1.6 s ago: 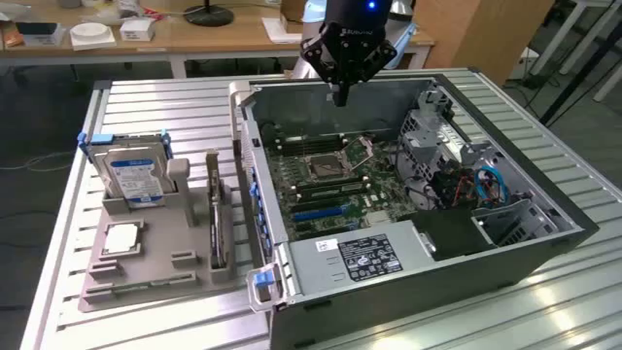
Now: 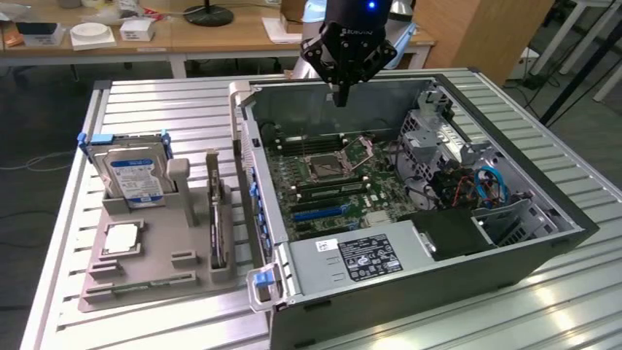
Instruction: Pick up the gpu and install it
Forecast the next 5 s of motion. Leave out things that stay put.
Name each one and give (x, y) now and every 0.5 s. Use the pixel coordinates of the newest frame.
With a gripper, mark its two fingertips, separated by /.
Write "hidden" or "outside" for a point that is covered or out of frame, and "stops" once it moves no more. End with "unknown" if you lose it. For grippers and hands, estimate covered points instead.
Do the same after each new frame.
gripper: (340, 103)/(339, 103) (339, 103)/(338, 103) (337, 103)/(336, 103) (335, 103)/(334, 103) (334, 103)/(334, 103) (331, 103)/(330, 103) (327, 103)/(326, 103) (324, 104)/(323, 104) (322, 104)/(321, 104) stops

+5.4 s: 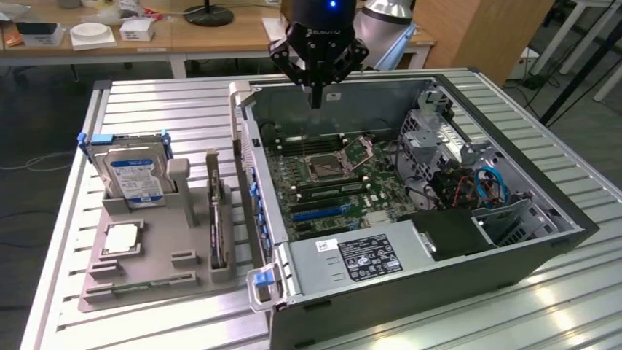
gripper: (315, 104)/(315, 104) (312, 105)/(312, 105) (310, 105)/(309, 105) (307, 105)/(307, 105) (304, 105)/(304, 105) (302, 105)/(302, 105) (300, 106)/(299, 106) (297, 106)/(297, 106) (295, 106)/(295, 106) stops

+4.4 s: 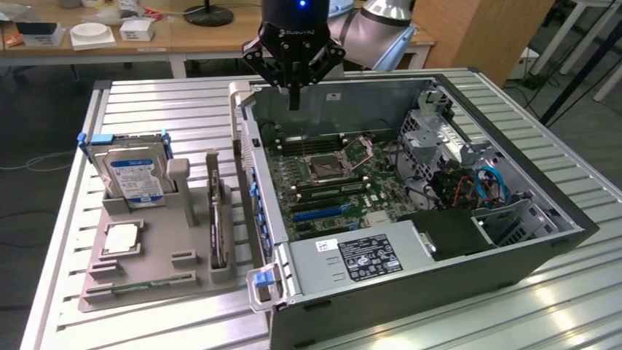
gripper: (293, 106)/(293, 106) (292, 106)/(291, 106) (290, 106)/(289, 106) (288, 106)/(287, 107) (286, 107)/(285, 107) (284, 107)/(283, 107) (282, 107)/(282, 107) (280, 107)/(280, 107) (278, 107)/(278, 107) stops

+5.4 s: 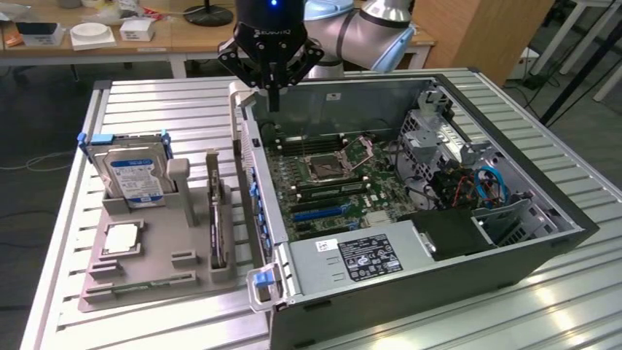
gripper: (274, 108)/(274, 108) (272, 108)/(272, 108) (271, 108)/(271, 108) (270, 108)/(269, 108) (268, 108)/(268, 108) (267, 108)/(266, 108) (265, 108)/(265, 108) (264, 108)/(264, 108) (263, 108)/(263, 108) (261, 109)/(261, 109) (256, 109)/(256, 109)

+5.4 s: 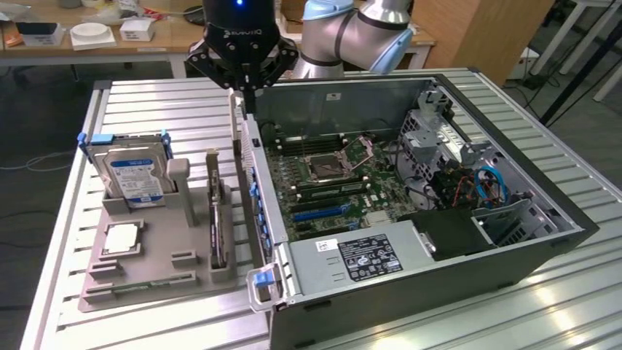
gripper: (252, 109)/(251, 109) (246, 110)/(246, 110) (242, 110)/(242, 110) (239, 110)/(239, 110) (236, 111)/(236, 111) (233, 111)/(232, 111) (230, 111)/(229, 111) (226, 111)/(226, 111) (223, 111)/(223, 111) (220, 112)/(219, 112) (216, 112)/(216, 112)

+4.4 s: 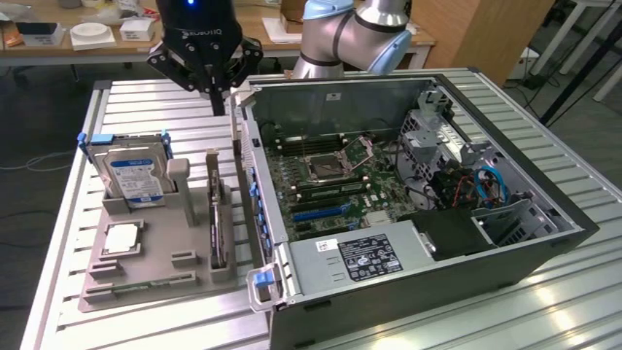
gripper: (221, 112)/(220, 112) (217, 112)/(217, 112) (214, 112)/(214, 112) (209, 112)/(209, 113) (201, 113)/(200, 113) (192, 114)/(191, 114) (184, 114)/(184, 115) (184, 115)/(183, 115) (183, 115)/(183, 115) (184, 115)/(183, 115) (189, 114)/(177, 115)

